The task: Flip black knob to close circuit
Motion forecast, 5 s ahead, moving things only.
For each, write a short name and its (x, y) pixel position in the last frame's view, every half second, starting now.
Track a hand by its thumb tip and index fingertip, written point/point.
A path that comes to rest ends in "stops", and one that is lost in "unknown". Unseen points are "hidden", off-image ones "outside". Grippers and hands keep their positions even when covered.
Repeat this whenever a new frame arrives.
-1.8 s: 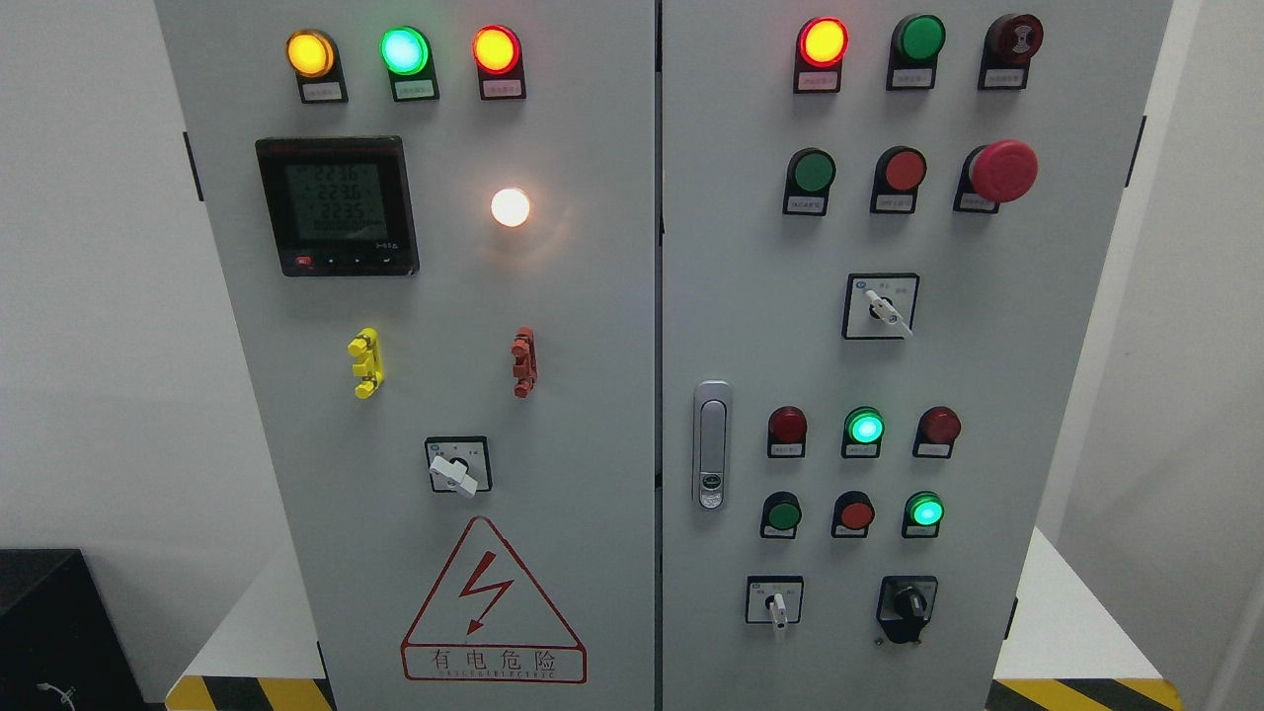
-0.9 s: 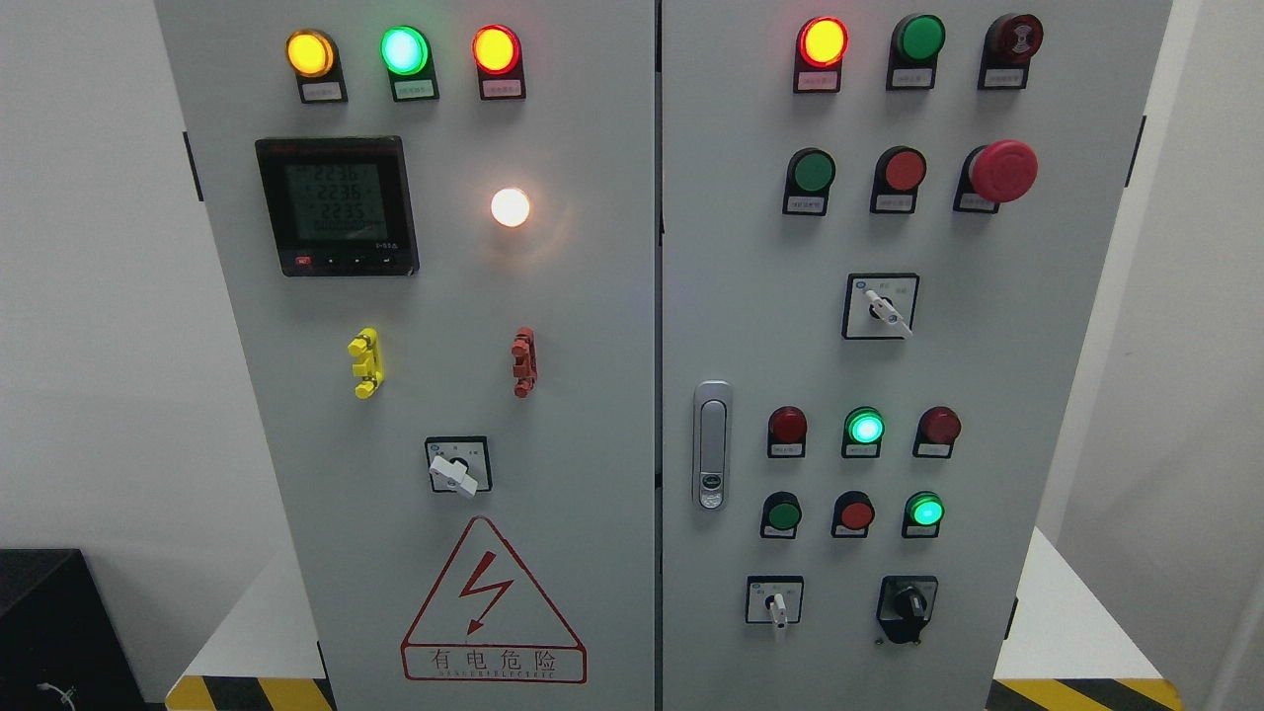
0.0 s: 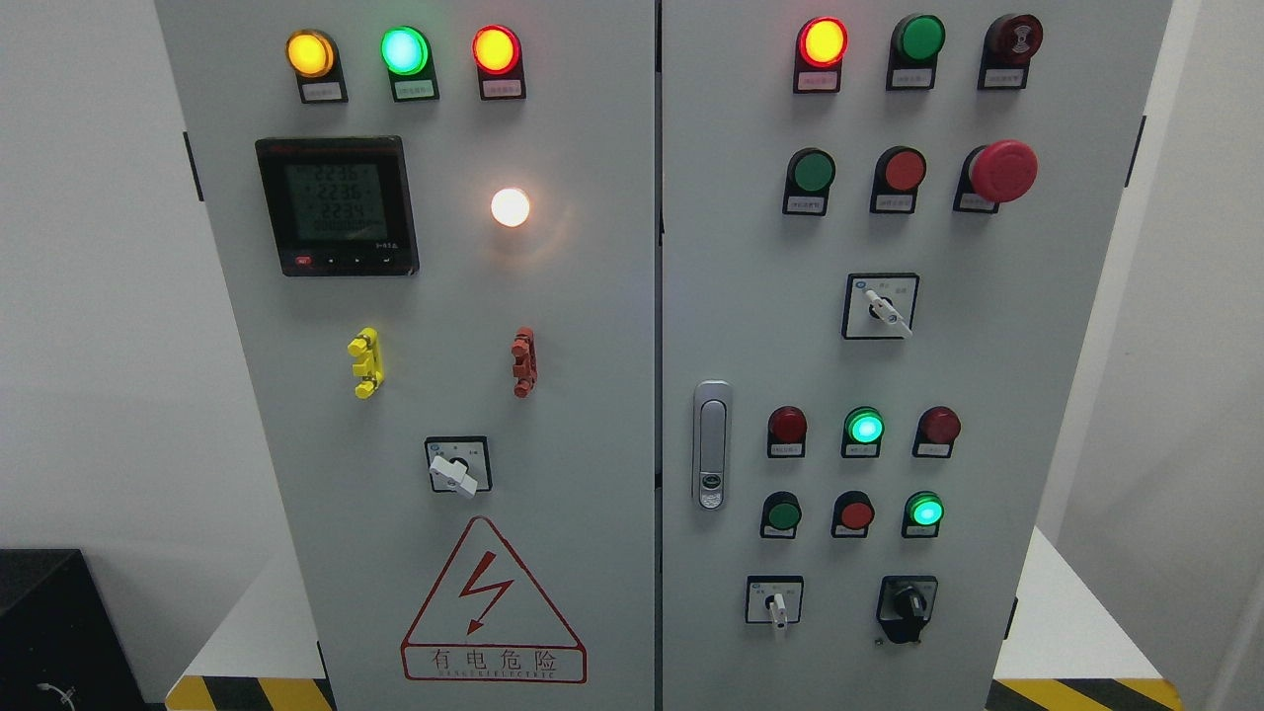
grey robot hand: outside outside outside outside outside outside outside outside (864, 686)/(939, 669) (868, 650)/(943, 637) (871, 633)/(946, 623)

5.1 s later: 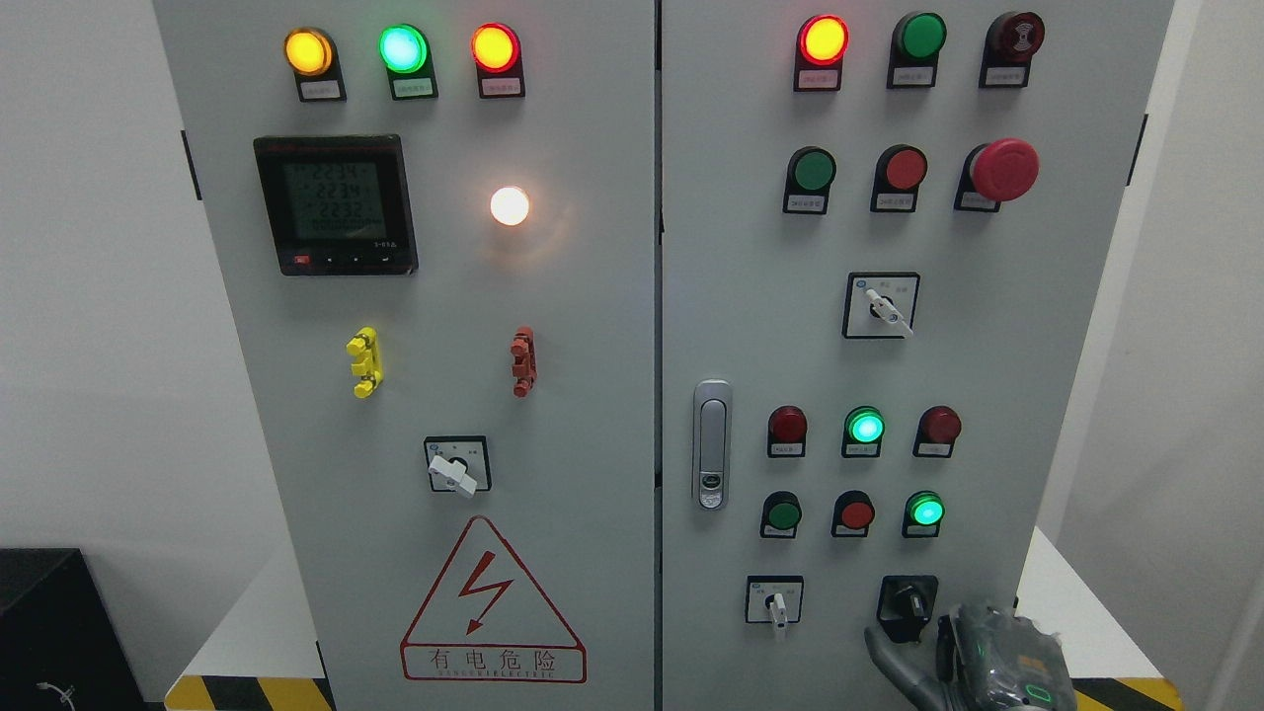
grey robot hand: (871, 630)/(946, 620) (877, 632)/(952, 620) (882, 629)/(955, 618) (888, 620)/(962, 617) (890, 620)/(967, 617) (894, 628)/(975, 620) (899, 628)/(979, 619) (904, 628)/(983, 619) stops

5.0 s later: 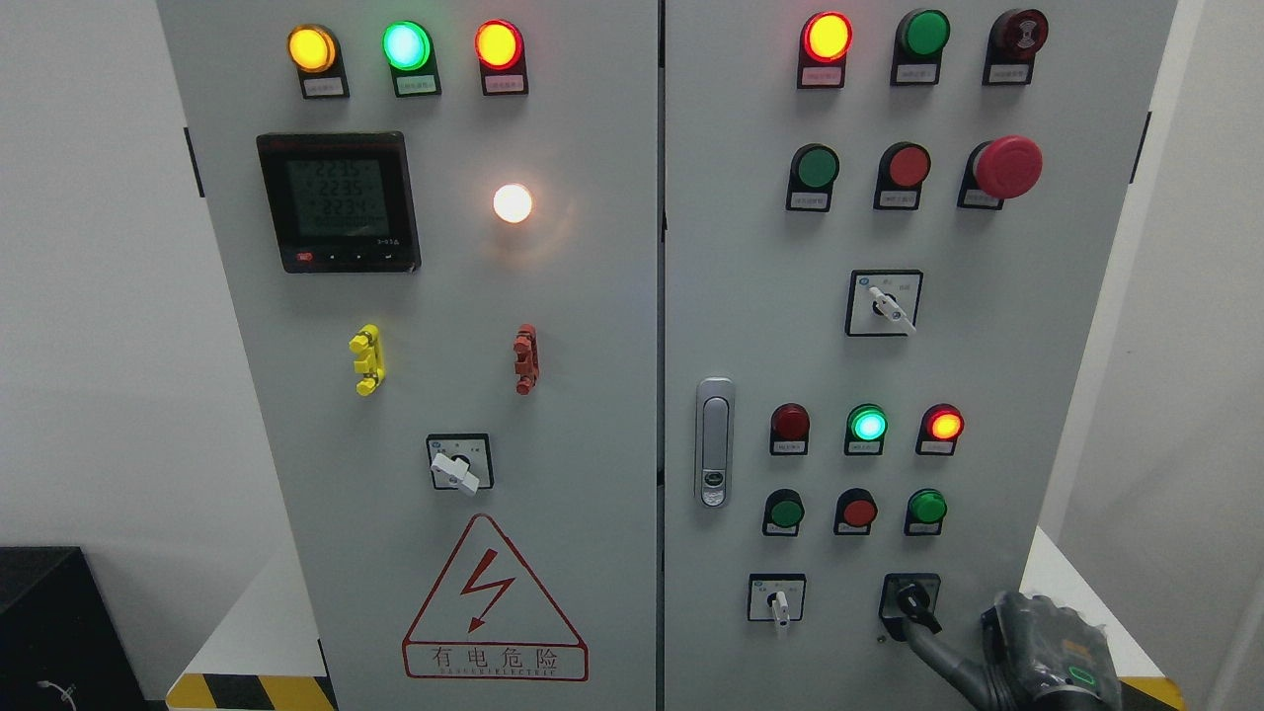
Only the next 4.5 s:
grey robot hand: (909, 626)/(989, 616) (910, 626)/(989, 616) (907, 628)/(986, 618) (895, 624)/(973, 617) (887, 628)/(962, 619) (881, 641)/(954, 630) (888, 667)/(954, 660) (926, 688)/(964, 694) (972, 689)/(1017, 706) outside

